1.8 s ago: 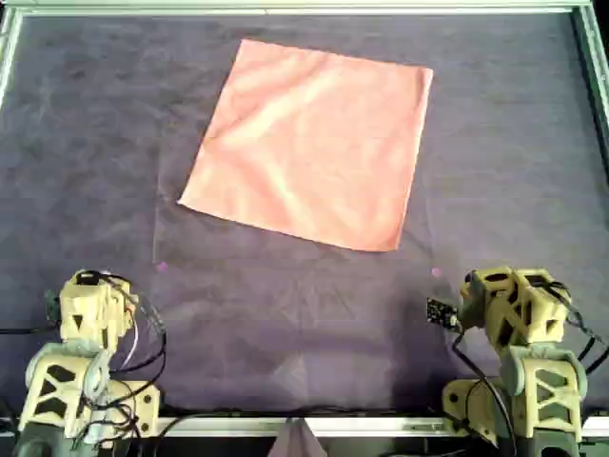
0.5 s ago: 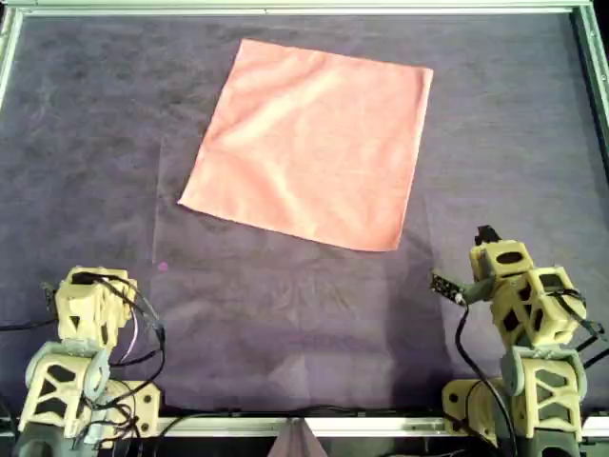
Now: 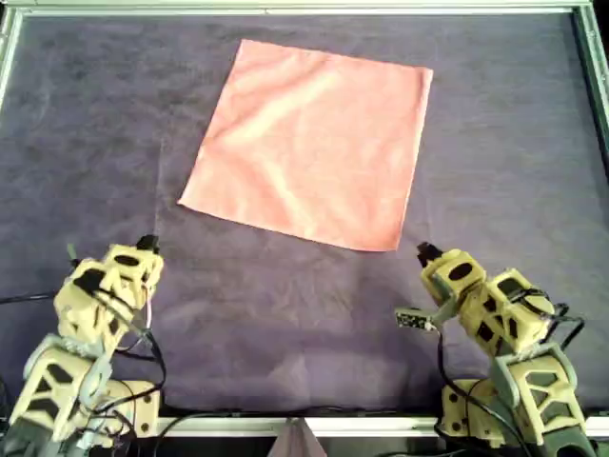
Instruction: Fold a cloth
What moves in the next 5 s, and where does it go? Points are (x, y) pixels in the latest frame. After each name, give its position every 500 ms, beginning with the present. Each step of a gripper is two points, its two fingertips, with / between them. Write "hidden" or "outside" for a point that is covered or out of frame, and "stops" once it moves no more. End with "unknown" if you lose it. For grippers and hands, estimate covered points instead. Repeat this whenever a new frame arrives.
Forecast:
left gripper: (149, 236)/(156, 237) (157, 245)/(166, 247) (178, 215)/(194, 220) (179, 207)/(195, 212) (180, 201)/(195, 206) (180, 201)/(195, 206) (180, 201)/(195, 206) (181, 201)/(194, 206) (187, 203)/(197, 206) (199, 204)/(204, 206) (204, 204)/(209, 206)
right gripper: (419, 247)/(425, 243) (413, 257)/(421, 251) (398, 252)/(402, 245) (397, 257)/(402, 247) (395, 259)/(401, 247) (390, 250)/(395, 236) (385, 241)/(390, 224) (380, 238)/(384, 225) (378, 237)/(381, 229) stops

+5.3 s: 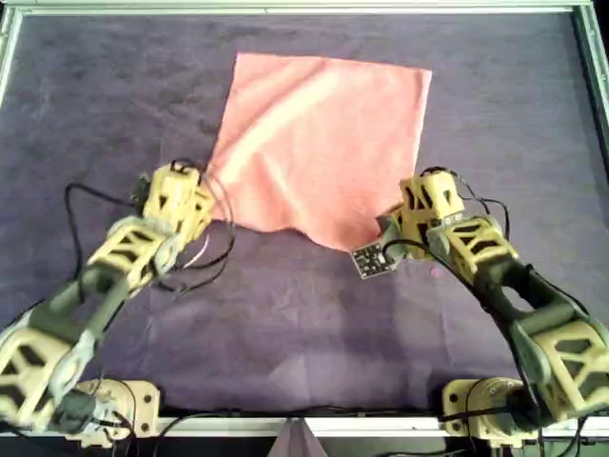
pink cloth: (313, 150) (308, 163) (304, 171) (304, 159) (304, 141) (304, 129) stops
left gripper: (198, 211)/(203, 213) (189, 236)/(194, 238) (185, 248)/(189, 250) (195, 206)/(199, 208) (209, 146)/(214, 148) (201, 100)/(206, 101) (195, 91)/(201, 92) (196, 88)/(203, 89) (194, 83)/(206, 83) (166, 87)/(175, 88) (101, 103)/(110, 105)
right gripper: (380, 235)/(383, 230) (394, 239)/(397, 235) (406, 234)/(409, 229) (405, 191)/(408, 186) (393, 141)/(396, 137) (387, 106)/(390, 101) (388, 92)/(393, 87) (386, 94)/(393, 87) (386, 90)/(395, 82) (425, 76)/(435, 68) (482, 62)/(494, 52)

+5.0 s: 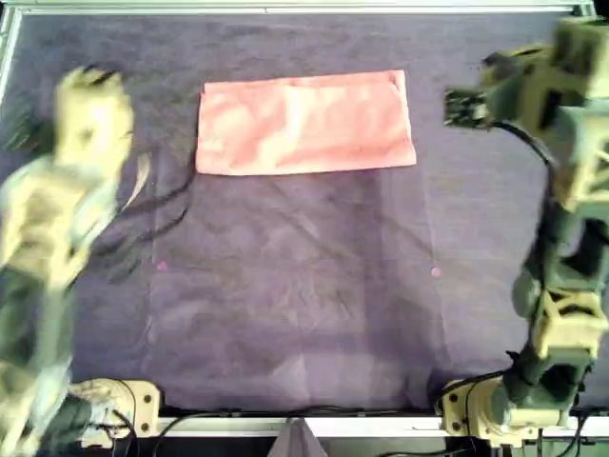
left gripper: (101, 103)/(110, 105) (0, 183)/(10, 185) (42, 200)/(50, 201) (83, 218)/(91, 218) (110, 225)/(118, 225) (130, 233)/(138, 234) (146, 231)/(153, 232) (160, 213)/(169, 215) (178, 191)/(191, 193) (197, 168)/(213, 172) (201, 164)/(217, 167)
right gripper: (482, 62)/(494, 52) (558, 115)/(571, 108) (517, 164)/(529, 155) (476, 214)/(487, 202) (458, 231)/(469, 219) (456, 232)/(466, 221) (445, 222)/(454, 213) (431, 205)/(438, 196) (417, 189)/(423, 177) (403, 173)/(408, 159) (398, 160)/(403, 147)

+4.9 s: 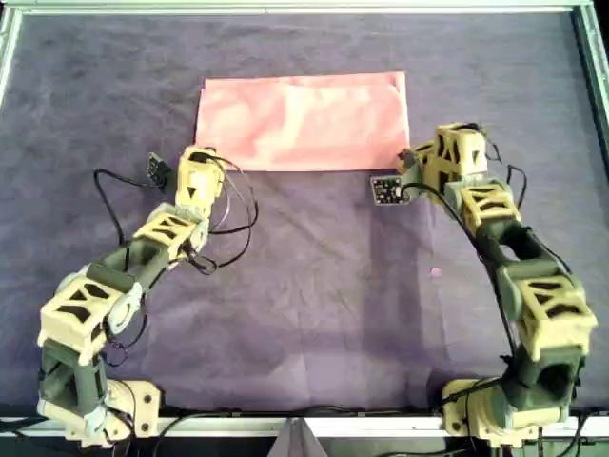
pink cloth: (304, 124) (304, 121) (304, 120) (304, 128) (305, 135) (306, 141) (291, 163) (294, 185) (297, 197) stops
left gripper: (201, 164)/(217, 168) (204, 163)/(216, 166) (209, 160)/(215, 162) (203, 165)/(209, 167) (197, 169)/(203, 171) (192, 171)/(198, 173) (184, 205)/(189, 207) (186, 224)/(191, 226) (190, 241)/(196, 243) (184, 240)/(194, 242) (162, 231)/(173, 233)
right gripper: (398, 164)/(403, 150) (397, 147)/(402, 135) (397, 147)/(400, 142) (400, 156)/(403, 152) (403, 166)/(406, 162) (407, 174)/(410, 169) (390, 195)/(393, 190) (397, 213)/(400, 208) (399, 225)/(402, 220) (399, 232)/(402, 224) (402, 238)/(406, 224)

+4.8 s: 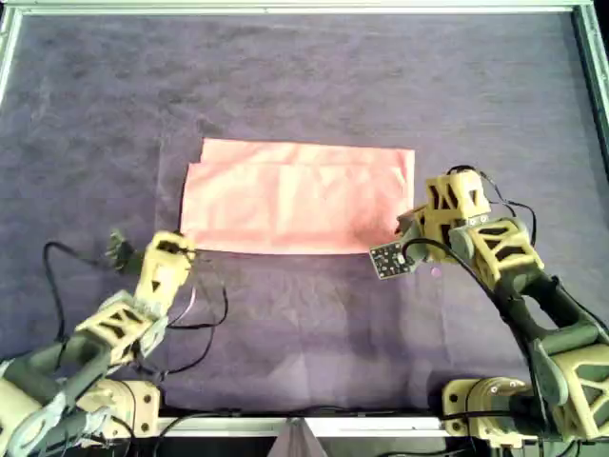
pink cloth: (299, 200) (299, 200) (299, 200) (299, 200) (299, 200) (299, 200) (299, 200) (299, 200) (299, 200) (291, 197) (271, 190)
left gripper: (176, 238)/(188, 241) (140, 221)/(150, 222) (112, 208)/(121, 207) (79, 204)/(88, 203) (70, 204)/(79, 202) (74, 208)/(83, 207) (78, 213)/(87, 212) (82, 217)/(90, 217) stops
right gripper: (397, 233)/(401, 219) (409, 244)/(414, 231) (447, 238)/(455, 228) (482, 227)/(492, 218) (478, 234)/(487, 226) (451, 237)/(459, 227) (424, 240)/(430, 229) (397, 243)/(402, 230) (400, 239)/(403, 232) (375, 209)/(378, 204) (303, 183)/(305, 177)

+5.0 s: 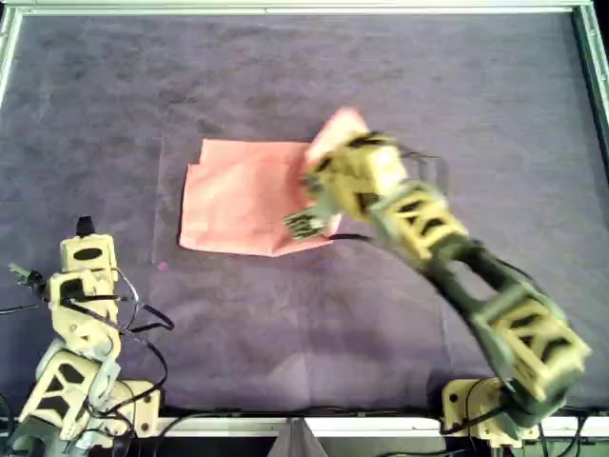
pink cloth: (271, 190) (245, 193) (239, 196) stops
left gripper: (82, 217)/(90, 217) (82, 217)/(90, 217) (82, 217)/(90, 217) (82, 217)/(90, 217) (82, 217)/(90, 217) (35, 228)/(44, 226) (19, 232)/(28, 229) (27, 229)/(36, 227) (35, 227)/(44, 225) (45, 230)/(54, 228) (85, 263)/(92, 263)
right gripper: (303, 183)/(305, 177) (217, 178)/(220, 172) (194, 207)/(196, 201) (189, 208)/(193, 199) (234, 219)/(238, 208) (289, 172)/(295, 162) (408, 169)/(416, 157) (447, 196)/(456, 188) (486, 223)/(496, 218) (501, 205)/(511, 204) (491, 216)/(502, 213)

